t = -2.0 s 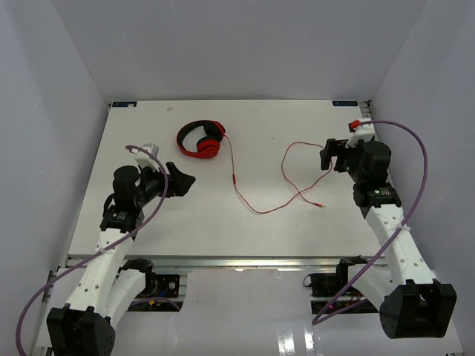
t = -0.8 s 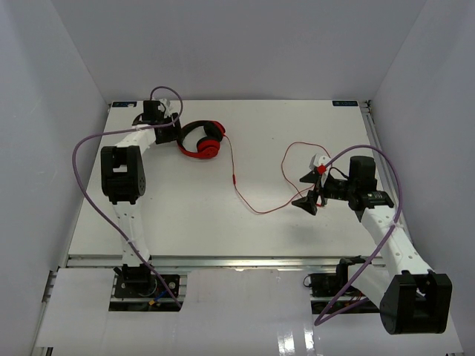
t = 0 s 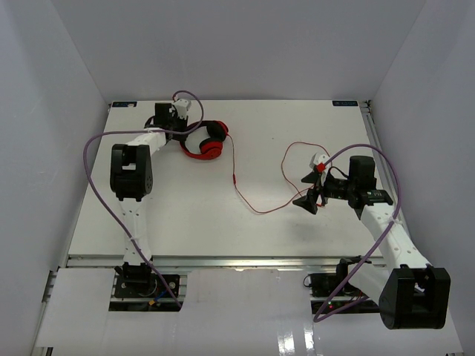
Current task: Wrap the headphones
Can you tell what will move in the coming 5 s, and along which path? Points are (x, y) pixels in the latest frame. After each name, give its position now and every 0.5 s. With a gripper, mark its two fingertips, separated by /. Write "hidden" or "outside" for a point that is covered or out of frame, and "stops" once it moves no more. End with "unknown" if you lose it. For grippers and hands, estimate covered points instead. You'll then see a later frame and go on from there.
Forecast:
red and black headphones: (204, 140) (201, 155) (197, 154) (194, 154) (192, 151) (196, 150) (193, 140) (187, 138) (189, 140) (188, 113) (176, 77)
thin red headphone cable: (281, 180) (282, 184) (282, 172) (280, 172) (278, 172) (280, 167) (273, 168) (269, 168) (270, 169) (261, 164) (246, 156)
robot's left gripper: (187, 135)/(187, 135) (178, 155)/(178, 155) (173, 148)/(174, 148) (168, 150)/(168, 150) (166, 148)/(166, 148) (171, 149)/(171, 149) (167, 138)/(167, 137) (159, 139)/(159, 139) (163, 141)/(164, 141) (164, 118)/(164, 118) (149, 85)/(149, 85)
robot's right gripper: (292, 201)/(300, 181) (269, 203)/(276, 182) (233, 167)/(240, 146) (252, 206)/(241, 181) (246, 175)/(253, 152) (225, 170)/(233, 150) (230, 188)/(227, 166) (242, 184)/(244, 161) (218, 169)/(223, 150) (228, 196)/(225, 186) (233, 201)/(232, 196)

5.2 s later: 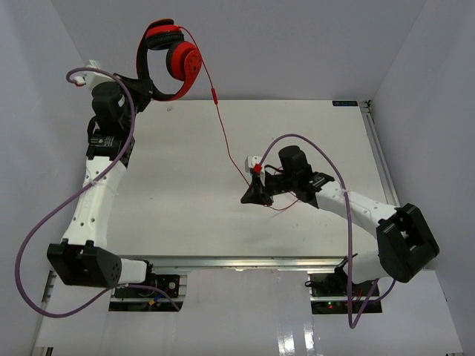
red and black headphones: (169, 60) (227, 104) (243, 145) (252, 169) (253, 168) (252, 155) (251, 143) (249, 135) (246, 133) (246, 130) (251, 120)
thin red headphone cable: (239, 152) (266, 154) (270, 168) (274, 169) (275, 159) (274, 153) (273, 145) (275, 144) (279, 142) stops
robot's left gripper: (149, 81)/(150, 80) (197, 105)/(198, 105) (219, 152)/(219, 152) (234, 149)/(234, 149) (237, 147)/(237, 148) (234, 127)/(234, 127) (229, 121)/(229, 122) (225, 112)/(225, 112) (219, 114)/(219, 115) (219, 115)/(219, 115) (230, 102)/(230, 102)
robot's right gripper: (240, 201)/(240, 201) (266, 164)/(266, 164) (265, 129)/(265, 129) (284, 110)/(284, 110) (266, 128)/(266, 128) (271, 135)/(271, 135) (278, 127)/(278, 127) (283, 133)/(283, 133) (297, 129)/(297, 129) (298, 129)/(298, 129) (270, 143)/(270, 143)

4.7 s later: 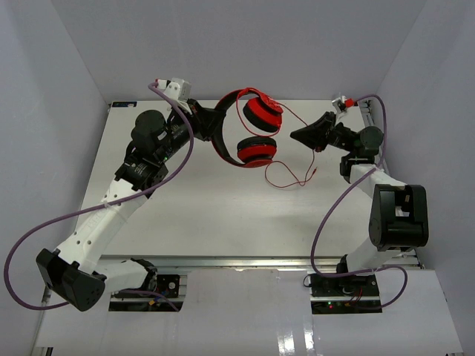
red and black headphones: (248, 128) (255, 114) (258, 105) (257, 102) (259, 95) (250, 79) (231, 58) (223, 66) (224, 77) (231, 80) (246, 100)
thin red headphone cable: (280, 138) (278, 140) (278, 138) (277, 136) (276, 132) (268, 122) (246, 121) (237, 121) (238, 122) (247, 126) (256, 133)
robot's left gripper: (223, 111)/(224, 111) (233, 100)/(233, 100) (236, 94)/(236, 94) (235, 92)/(235, 92) (237, 85)/(237, 85) (231, 82)/(231, 82) (202, 62)/(202, 62) (184, 60)/(184, 59) (193, 83)/(194, 83) (202, 81)/(202, 81) (218, 100)/(219, 100)
robot's right gripper: (290, 134)/(290, 134) (268, 142)/(268, 142) (266, 145)/(266, 145) (266, 145)/(266, 145) (259, 149)/(259, 147) (245, 147)/(245, 144) (239, 168)/(238, 164) (230, 161)/(230, 160) (245, 142)/(245, 142) (262, 129)/(262, 129) (262, 110)/(262, 110)

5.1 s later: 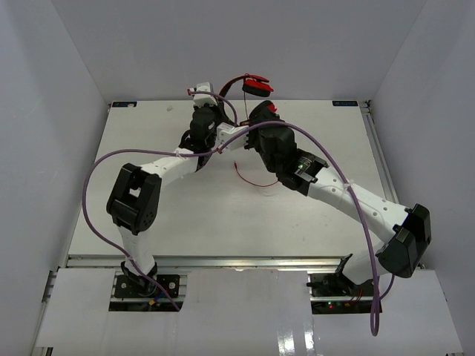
red and black headphones: (248, 102) (252, 121) (253, 128) (254, 130) (254, 131) (256, 130) (255, 119) (253, 106) (236, 60) (232, 55) (212, 60)
thin red headphone cable: (257, 133) (263, 147) (270, 145) (270, 145) (266, 142) (266, 141) (265, 133) (263, 121) (245, 82) (237, 80) (224, 79)
robot's left gripper: (221, 102)/(221, 102) (226, 115)/(227, 115) (231, 119)/(231, 119) (233, 125)/(234, 125) (232, 119)/(233, 120) (235, 118)/(235, 118) (234, 109)/(234, 109) (231, 99)/(231, 99) (206, 63)/(207, 63) (198, 62)/(199, 61) (180, 66)/(181, 66)
robot's right gripper: (264, 109)/(264, 109) (275, 103)/(275, 102) (279, 88)/(280, 87) (270, 94)/(271, 93) (280, 95)/(281, 94) (265, 107)/(265, 105) (256, 116)/(257, 111) (249, 130)/(249, 126) (243, 157)/(243, 157) (230, 170)/(230, 170) (232, 152)/(232, 152)

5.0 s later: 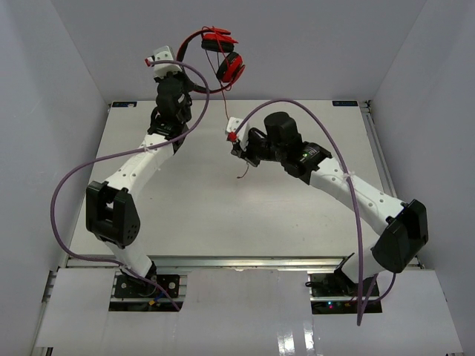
red and black headphones: (212, 60) (226, 115) (240, 141) (251, 152) (251, 148) (253, 139) (255, 132) (254, 113) (242, 92) (237, 85) (237, 85)
thin red headphone cable: (224, 79) (232, 122) (244, 140) (255, 149) (258, 145) (257, 140) (259, 126) (258, 109) (243, 90) (235, 82) (235, 82)
robot's left gripper: (181, 66)/(181, 66) (197, 114)/(197, 114) (216, 131)/(217, 131) (233, 138)/(233, 138) (231, 133)/(232, 133) (234, 122)/(235, 122) (239, 118)/(239, 118) (233, 102)/(233, 102) (217, 89)/(218, 89) (211, 85)/(212, 85) (212, 85)/(212, 85)
robot's right gripper: (232, 152)/(232, 152) (255, 121)/(255, 121) (265, 108)/(265, 108) (265, 111)/(265, 111) (265, 119)/(265, 119) (256, 120)/(256, 119) (253, 126)/(253, 124) (253, 136)/(253, 134) (253, 139)/(253, 137) (252, 142)/(255, 131) (251, 117)/(261, 105)

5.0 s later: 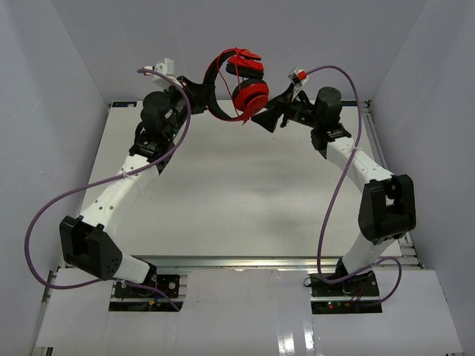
red and black headphones: (237, 85) (237, 85) (236, 83) (235, 84) (234, 85) (233, 85) (233, 85) (232, 87) (229, 88) (225, 82) (221, 120)
thin red headphone cable: (235, 82) (234, 83) (233, 80) (232, 81) (231, 82) (229, 81) (230, 84) (230, 87) (235, 86) (225, 89) (224, 122)
robot's left gripper: (212, 85)/(212, 85) (212, 84)/(212, 84) (211, 83)/(211, 83) (211, 84)/(211, 84) (210, 85)/(210, 85) (208, 84)/(209, 84) (209, 85)/(209, 85) (206, 86)/(206, 86) (203, 88)/(203, 88) (199, 87)/(199, 87) (197, 123)/(197, 123)
robot's right gripper: (251, 117)/(261, 105) (241, 114)/(247, 105) (244, 108)/(249, 102) (241, 107)/(241, 107) (244, 110)/(244, 110) (241, 118)/(249, 110) (237, 109)/(241, 104) (246, 120)/(246, 120) (262, 113)/(262, 113) (236, 131)/(236, 131) (239, 148)/(239, 148)

